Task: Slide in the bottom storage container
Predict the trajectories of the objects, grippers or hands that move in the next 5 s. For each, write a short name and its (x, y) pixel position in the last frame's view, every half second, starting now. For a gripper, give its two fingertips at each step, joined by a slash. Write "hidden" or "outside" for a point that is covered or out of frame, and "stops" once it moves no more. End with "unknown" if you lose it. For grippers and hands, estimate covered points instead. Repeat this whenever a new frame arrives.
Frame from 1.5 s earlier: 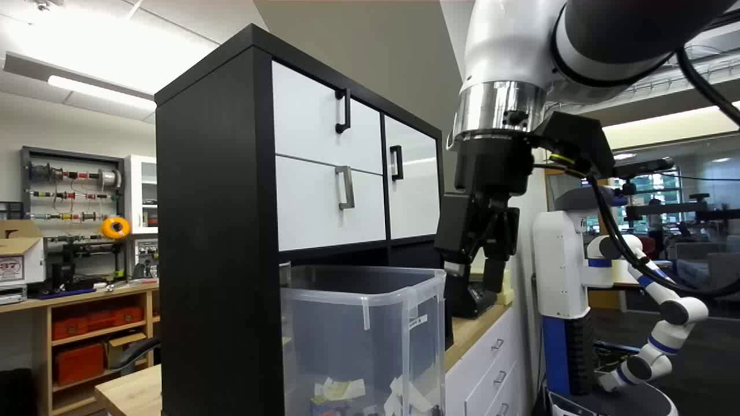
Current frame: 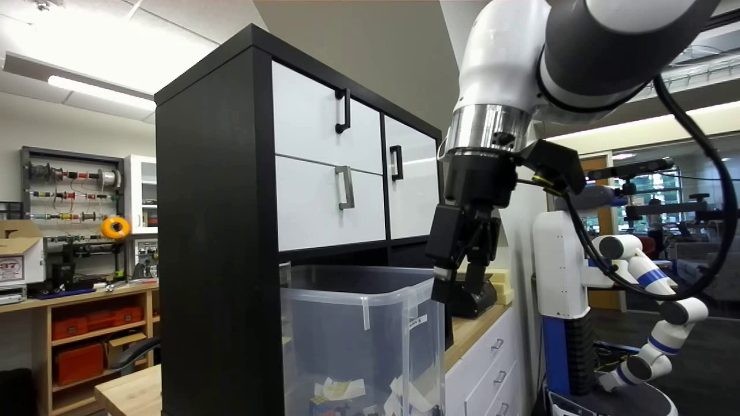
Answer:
clear plastic storage bin: (351, 349) (351, 349) (351, 349) (351, 349) (351, 349) (349, 349) (341, 348) (328, 346) (314, 344) (303, 341) (296, 339)
black robot gripper: (439, 300)/(472, 294) (429, 299)/(457, 294) (436, 309)/(454, 304) (446, 331)/(454, 323) (438, 335)/(443, 331) (422, 335)/(426, 332) (403, 334)/(408, 330) (386, 333)/(390, 330) (368, 333)/(373, 330) (353, 331)/(358, 328) (345, 332)/(350, 329)

